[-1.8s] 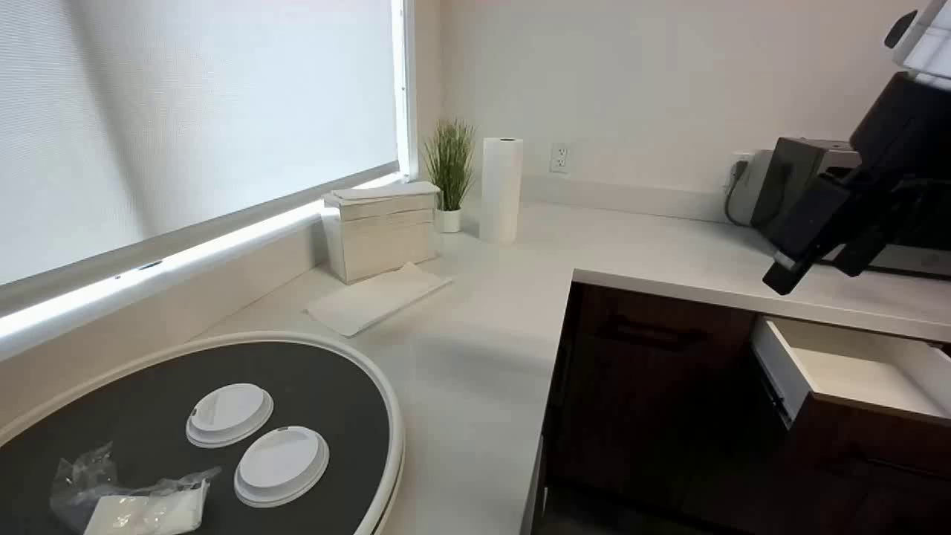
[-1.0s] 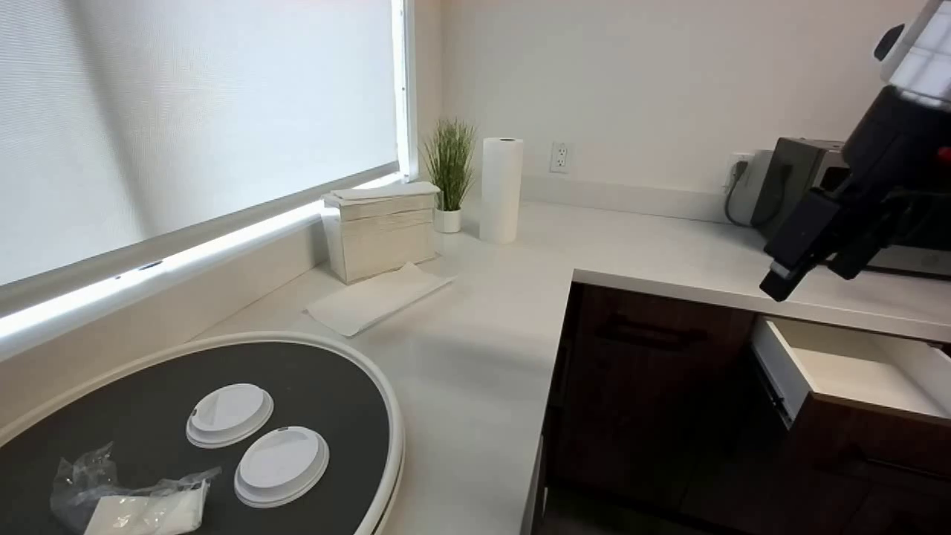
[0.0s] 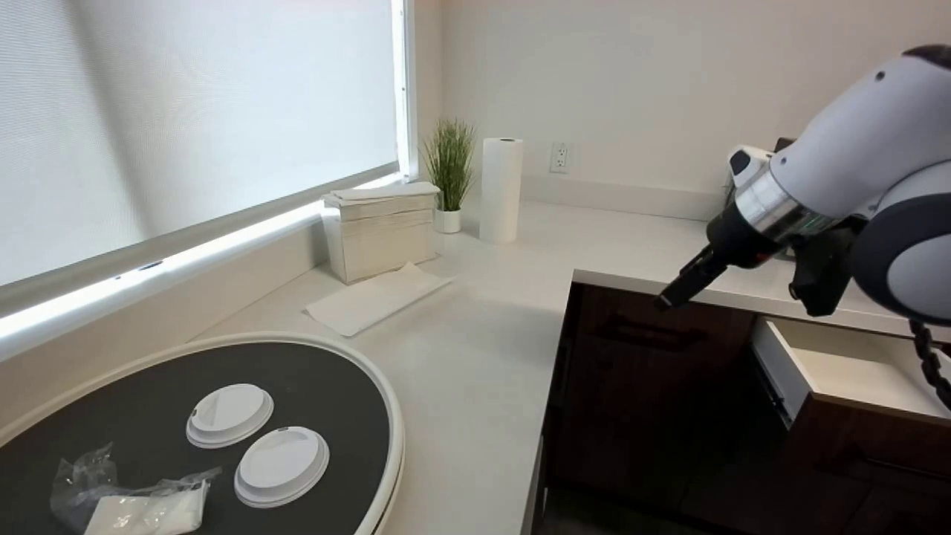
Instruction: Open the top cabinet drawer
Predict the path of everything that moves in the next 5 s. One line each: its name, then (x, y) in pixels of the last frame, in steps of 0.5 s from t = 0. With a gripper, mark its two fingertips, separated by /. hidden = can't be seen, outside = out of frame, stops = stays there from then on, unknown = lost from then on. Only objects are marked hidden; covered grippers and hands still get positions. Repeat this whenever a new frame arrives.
gripper: (686, 276)/(658, 305) (703, 306)/(684, 340) (704, 298)/(687, 334) (697, 289)/(684, 329) (682, 313)/(670, 353) (682, 340)/(671, 378) (681, 335)/(671, 372) (678, 323)/(666, 357) (666, 320)/(655, 353) stops

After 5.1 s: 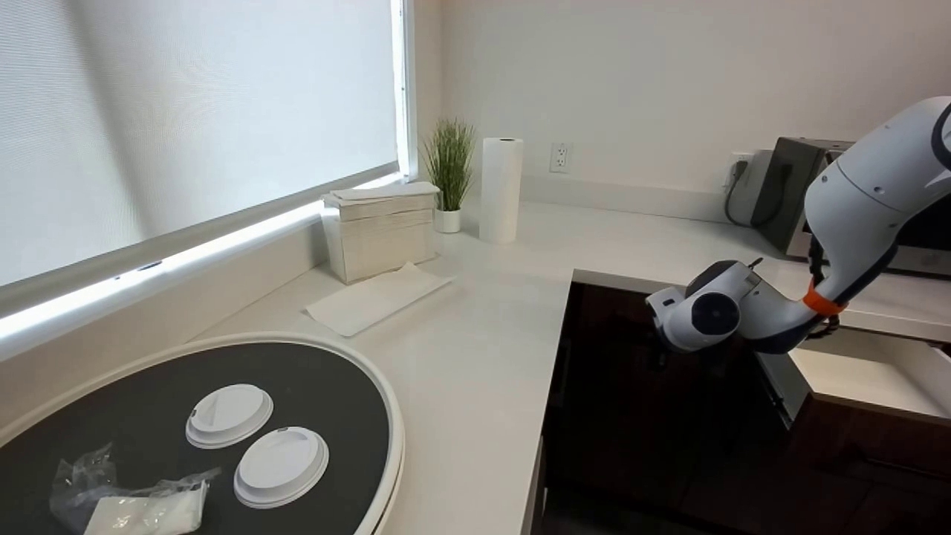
gripper: (660, 326)/(651, 358) (658, 327)/(648, 359) (646, 338)/(638, 370) (648, 352)/(641, 387) (681, 333)/(669, 367) (745, 361)/(724, 387) (751, 383)/(724, 404) (748, 388)/(719, 408) (748, 373)/(711, 383) (751, 311)/(712, 312) (720, 307)/(703, 308)

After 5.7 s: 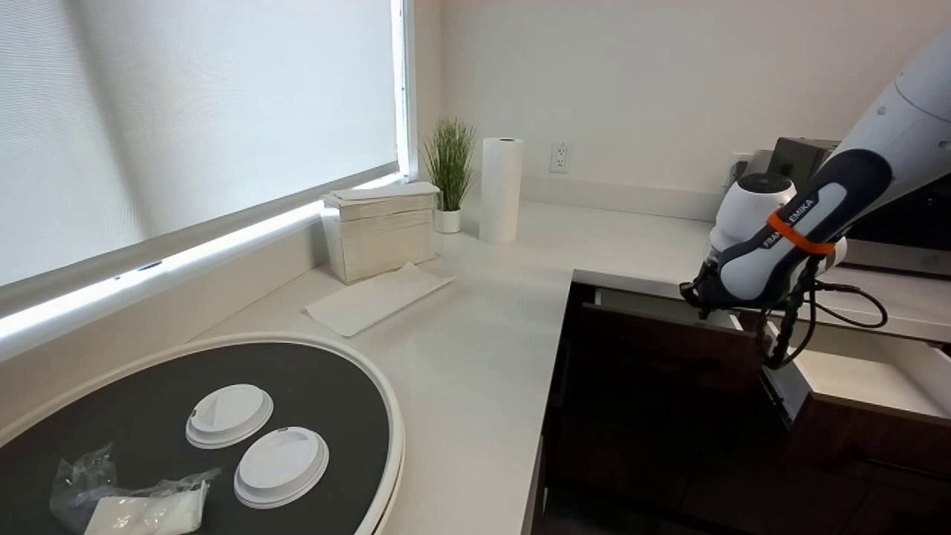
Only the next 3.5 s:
dark wooden drawer with white interior: (669, 340) (670, 342) (674, 349) (679, 362) (683, 370) stops
gripper: (702, 316)/(701, 315) (691, 325)/(690, 325) (677, 335)/(677, 335) (679, 355)/(679, 354) (686, 362)/(686, 362) (723, 323)/(721, 323) (780, 271)/(755, 270) (838, 238)/(791, 232)

